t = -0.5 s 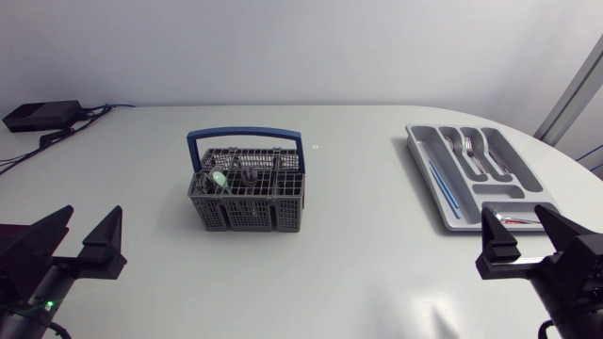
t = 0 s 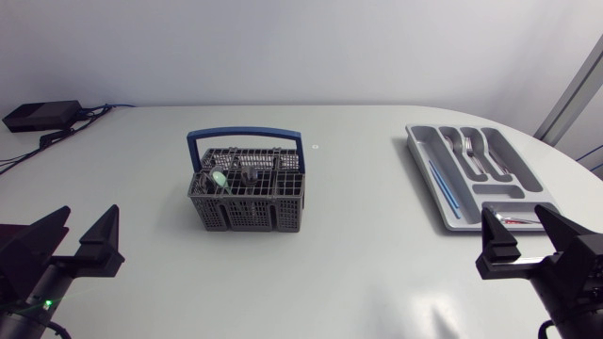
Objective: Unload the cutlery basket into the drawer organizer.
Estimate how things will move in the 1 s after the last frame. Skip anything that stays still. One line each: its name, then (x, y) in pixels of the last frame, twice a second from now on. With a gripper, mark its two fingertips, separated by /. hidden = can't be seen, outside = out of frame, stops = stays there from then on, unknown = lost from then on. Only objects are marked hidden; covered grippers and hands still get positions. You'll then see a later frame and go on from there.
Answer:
robot's left gripper: (75, 212)/(126, 211) (49, 198)/(105, 195) (34, 161)/(92, 155)
robot's right gripper: (479, 211)/(536, 209) (485, 203)/(543, 202) (486, 162)/(546, 158)

